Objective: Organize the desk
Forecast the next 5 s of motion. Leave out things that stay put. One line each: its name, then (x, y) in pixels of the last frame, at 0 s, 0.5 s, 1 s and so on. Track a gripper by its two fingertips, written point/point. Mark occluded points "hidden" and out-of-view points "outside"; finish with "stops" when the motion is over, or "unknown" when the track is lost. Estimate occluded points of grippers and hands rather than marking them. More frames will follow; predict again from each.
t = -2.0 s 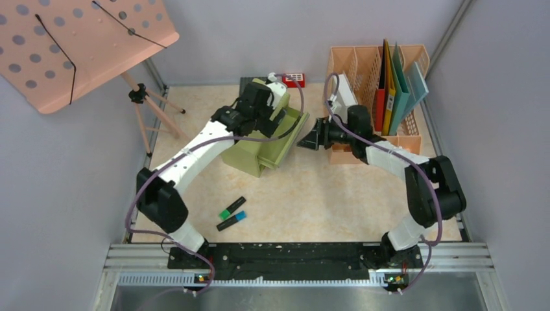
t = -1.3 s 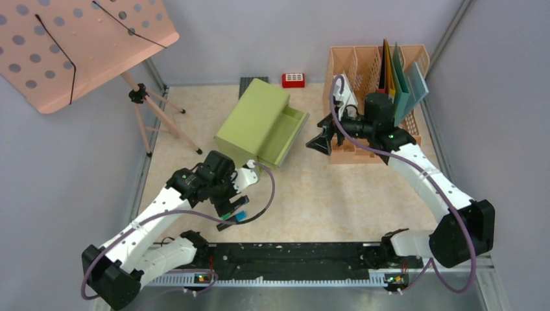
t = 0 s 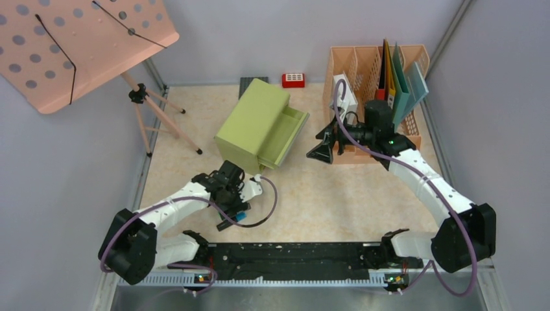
black highlighter with green cap: hidden hidden hidden (278, 123) (281, 127) (284, 134) (286, 139) stops
black highlighter with blue cap: (231, 221) (231, 221) (231, 221) (231, 221) (231, 221) (231, 221) (231, 221) (231, 221) (231, 221) (235, 213) (244, 198)
robot's left gripper: (225, 199)/(231, 215) (224, 206)/(225, 207) (242, 165)/(244, 171) (279, 122)/(283, 125) (277, 130)/(282, 132) (277, 132)/(287, 137) (259, 137)/(270, 147) (230, 200)/(237, 223) (231, 205)/(238, 226) (233, 215)/(234, 220) (246, 199)/(248, 204)
robot's right gripper: (307, 154)/(315, 137) (307, 153)/(316, 137) (310, 149)/(321, 133) (320, 140)/(333, 126) (320, 141)/(334, 127) (321, 142)/(334, 128) (321, 143)/(334, 129) stops

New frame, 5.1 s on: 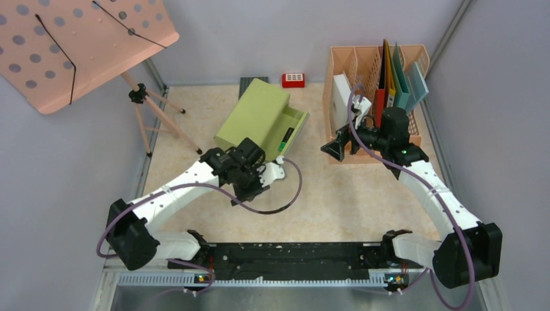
black highlighter with green cap: (286, 139) (286, 139) (286, 139) (286, 139) (286, 139) (286, 139) (286, 139) (286, 139) (286, 139) (286, 139) (275, 138)
black highlighter with blue cap: (245, 196) (274, 142) (281, 130) (280, 139) (277, 139) (276, 139) (276, 139) (276, 139) (276, 139) (276, 139) (271, 138)
robot's left gripper: (250, 194)/(251, 199) (283, 128)/(287, 133) (280, 123)/(285, 126) (281, 132)/(286, 136) (278, 126)/(287, 131) (261, 94)/(280, 106) (210, 87)/(235, 93) (218, 97)/(239, 98) (231, 106)/(251, 105) (235, 110)/(254, 108) (236, 110)/(254, 108)
robot's right gripper: (322, 147)/(336, 132) (322, 147)/(336, 132) (323, 147)/(337, 132) (323, 147)/(337, 132) (323, 147)/(337, 132) (319, 153)/(332, 136) (302, 157)/(313, 136) (301, 160)/(313, 140) (303, 157)/(315, 139) (295, 150)/(307, 134) (284, 145)/(295, 130)

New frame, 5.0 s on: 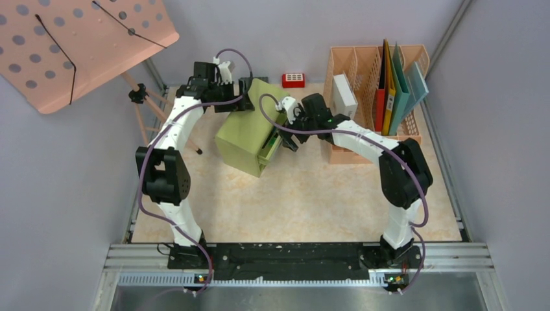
green drawer cabinet: (253, 126) (253, 126) (253, 126) (253, 126) (253, 126) (243, 116) (232, 105) (228, 101) stops
green drawer: (274, 134) (269, 131) (267, 130) (267, 130) (266, 129) (253, 123) (236, 115) (231, 111) stops
robot's left gripper: (236, 110)/(254, 108) (236, 109)/(254, 108) (229, 102)/(250, 104) (246, 122)/(266, 141) (244, 130)/(259, 151) (216, 118)/(231, 137) (205, 103)/(214, 123) (201, 91)/(209, 111) (195, 100)/(217, 116) (179, 118)/(209, 124) (156, 126)/(190, 126)
robot's right gripper: (283, 145)/(294, 129) (273, 137)/(284, 122) (272, 142)/(283, 127) (302, 136)/(314, 121) (316, 132)/(330, 113) (319, 137)/(333, 120) (321, 137)/(335, 119) (324, 137)/(338, 120) (333, 126)/(353, 110) (374, 103)/(404, 93) (386, 121)/(418, 113)

